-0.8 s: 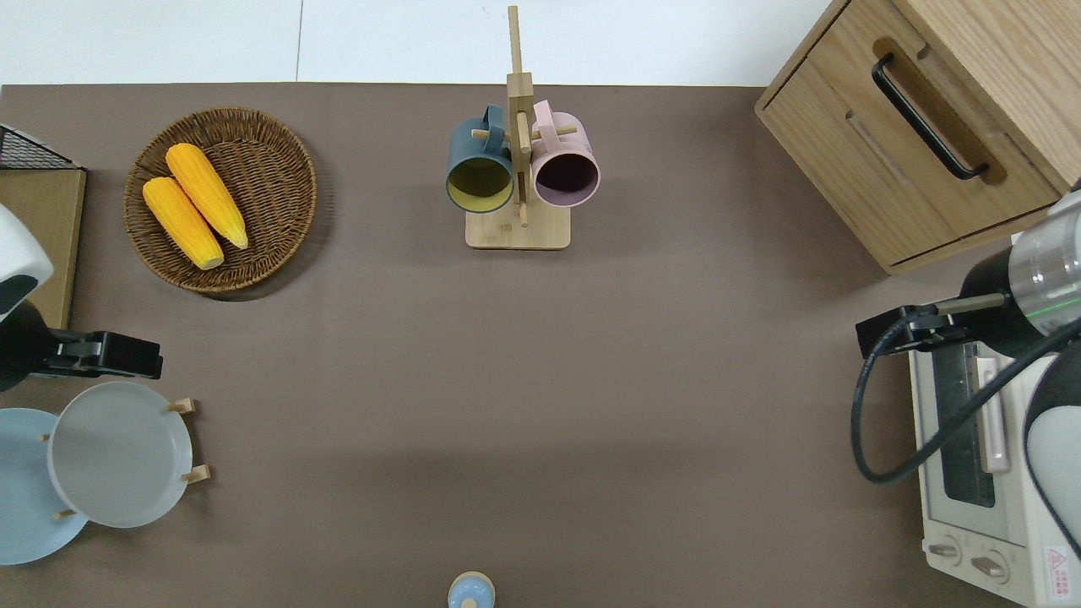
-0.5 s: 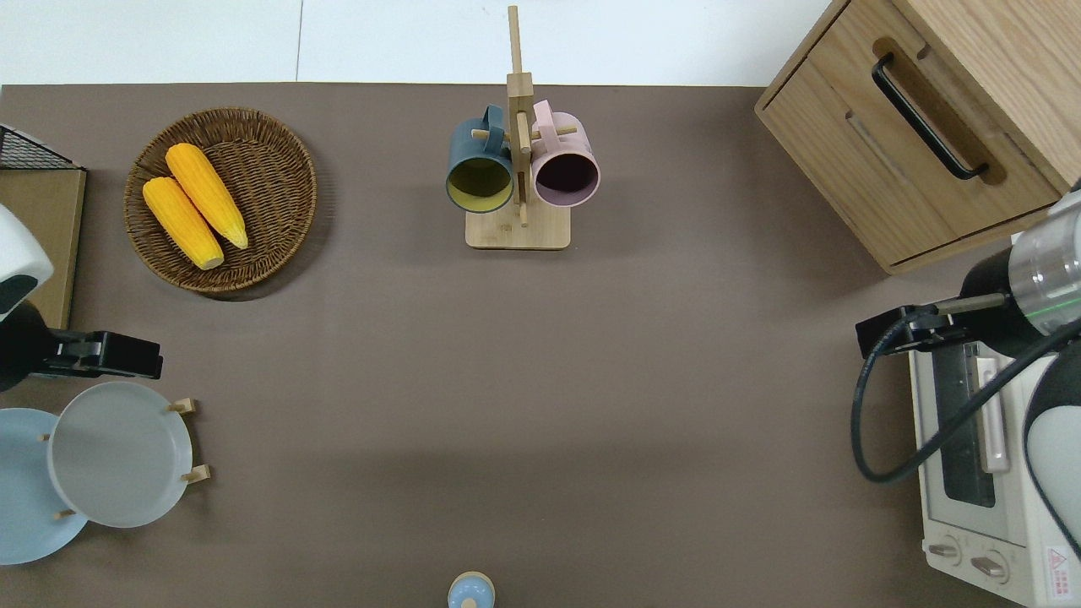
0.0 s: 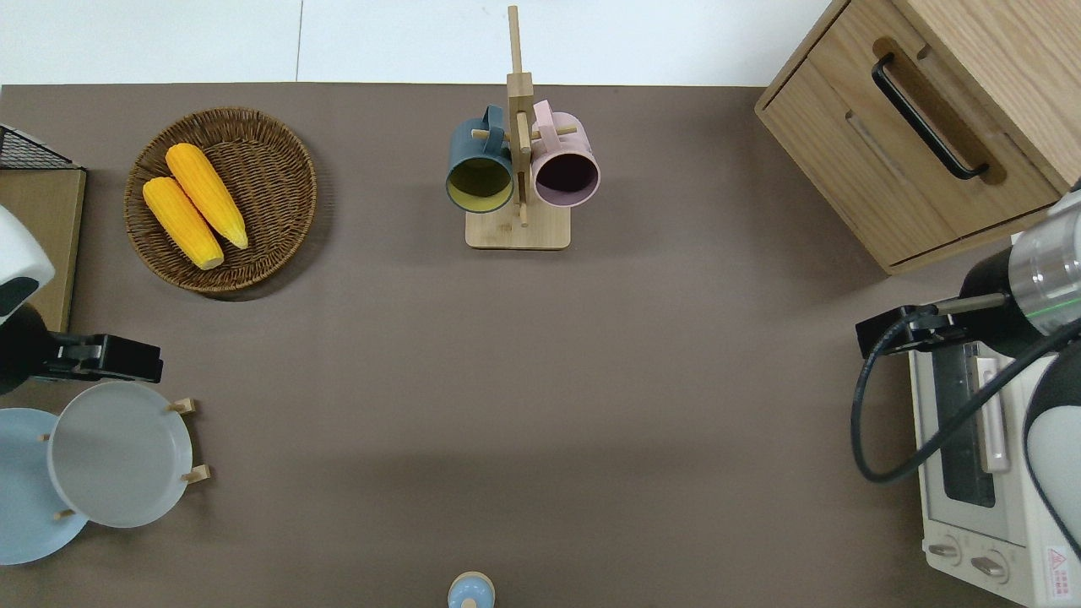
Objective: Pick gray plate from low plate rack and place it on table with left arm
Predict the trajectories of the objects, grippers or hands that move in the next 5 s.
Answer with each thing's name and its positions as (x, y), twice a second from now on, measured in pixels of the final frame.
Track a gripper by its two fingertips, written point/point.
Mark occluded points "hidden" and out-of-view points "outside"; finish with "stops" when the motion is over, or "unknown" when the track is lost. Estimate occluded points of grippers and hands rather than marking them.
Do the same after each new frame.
gray plate: (120, 454) (120, 454) (120, 454) (120, 454) (120, 454) (120, 454) (120, 454) (118, 452) (88, 455) (85, 452) (169, 438)
left gripper: (159, 356)/(160, 372) (143, 413)/(148, 425) (132, 432)/(137, 440) (115, 445)/(121, 448) (96, 449)/(101, 449) (109, 451)/(103, 451) (88, 454)/(81, 455) (86, 450)/(80, 452) (51, 449)/(47, 450) (43, 444)/(40, 446) (121, 430)/(119, 432)

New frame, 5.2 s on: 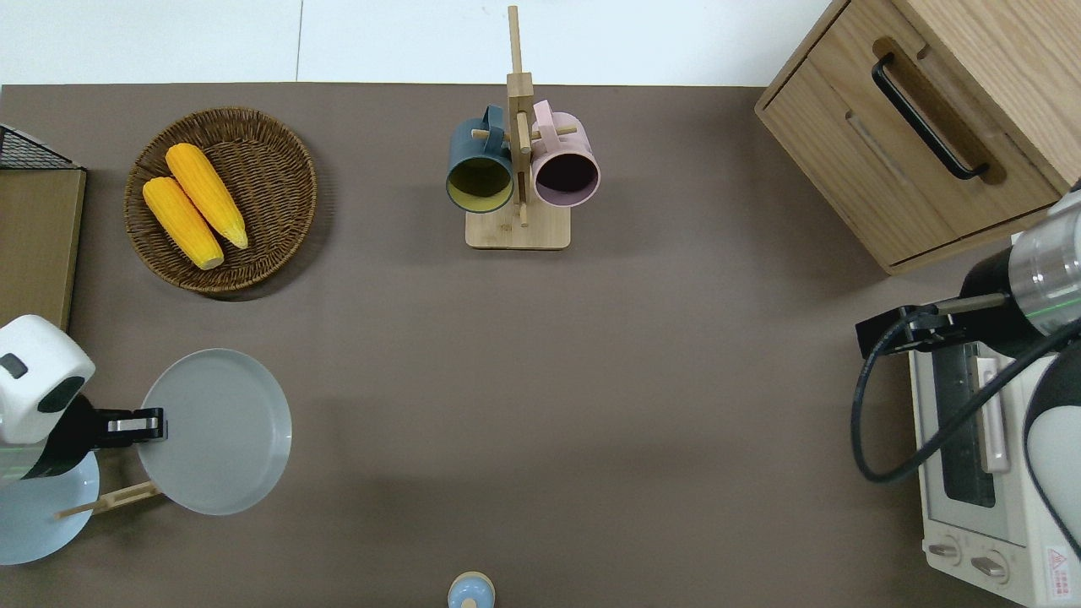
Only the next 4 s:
gray plate: (213, 431) (274, 430) (285, 427) (304, 433) (320, 437) (325, 436) stops
left gripper: (162, 424)/(160, 426) (226, 420)/(224, 422) (240, 417)/(238, 419) (259, 426)/(258, 427) (272, 432)/(273, 432) (251, 419)/(255, 419) (229, 406)/(236, 406) (179, 391)/(188, 393) (160, 388)/(167, 390)

